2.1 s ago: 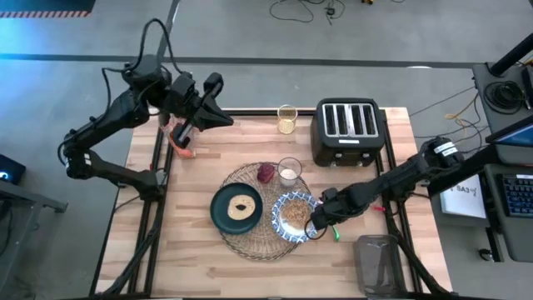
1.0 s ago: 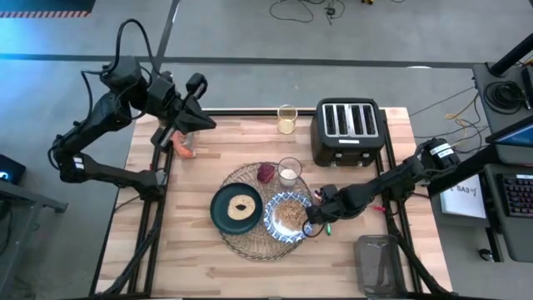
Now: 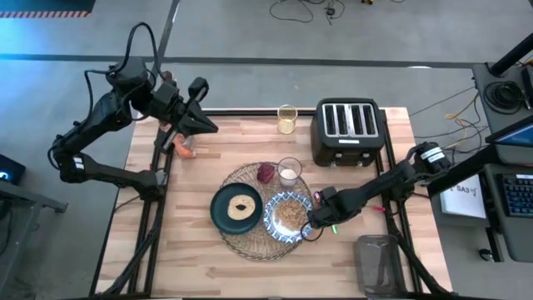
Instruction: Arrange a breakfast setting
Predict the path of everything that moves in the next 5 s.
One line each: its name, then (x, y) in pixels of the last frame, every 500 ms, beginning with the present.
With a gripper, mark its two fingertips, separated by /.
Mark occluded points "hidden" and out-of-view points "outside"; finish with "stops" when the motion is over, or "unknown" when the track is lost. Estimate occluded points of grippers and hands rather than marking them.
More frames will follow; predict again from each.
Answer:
bagel half: (241, 207) (241, 207) (241, 207) (241, 207) (241, 207) (241, 207) (241, 207) (246, 210) stops
iridescent spoon: (326, 212) (323, 211) (321, 211) (319, 212) (316, 213) (311, 212) (311, 212) (314, 210) stops
robot's left gripper: (218, 129)/(218, 129) (218, 129)/(218, 129) (218, 129)/(218, 129) (218, 129)/(218, 129) (218, 130)/(218, 130) (218, 130)/(218, 130) (219, 128)/(219, 128) (221, 125)/(221, 125) (221, 125)/(221, 125) (222, 132)/(222, 132) (237, 140)/(237, 140)
robot's right gripper: (326, 216)/(330, 214) (328, 214)/(330, 213) (328, 212)/(328, 212) (319, 216)/(319, 216) (315, 215)/(315, 215) (308, 216)/(308, 216) (310, 212)/(310, 212) (314, 211)/(318, 210) (312, 211)/(317, 210) (321, 208)/(325, 204) (314, 205)/(314, 201)

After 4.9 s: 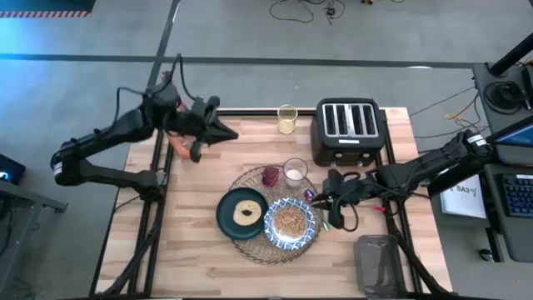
robot's left gripper: (238, 135)/(238, 135) (227, 180)/(227, 180) (231, 194)/(231, 194) (236, 199)/(236, 199) (239, 199)/(239, 199) (239, 195)/(239, 195) (242, 189)/(242, 189) (238, 183)/(238, 183) (222, 179)/(222, 179) (213, 169)/(213, 169) (207, 172)/(207, 172)
robot's right gripper: (311, 206)/(312, 201) (320, 203)/(319, 199) (326, 200)/(326, 196) (328, 193)/(328, 190) (329, 181)/(329, 177) stops

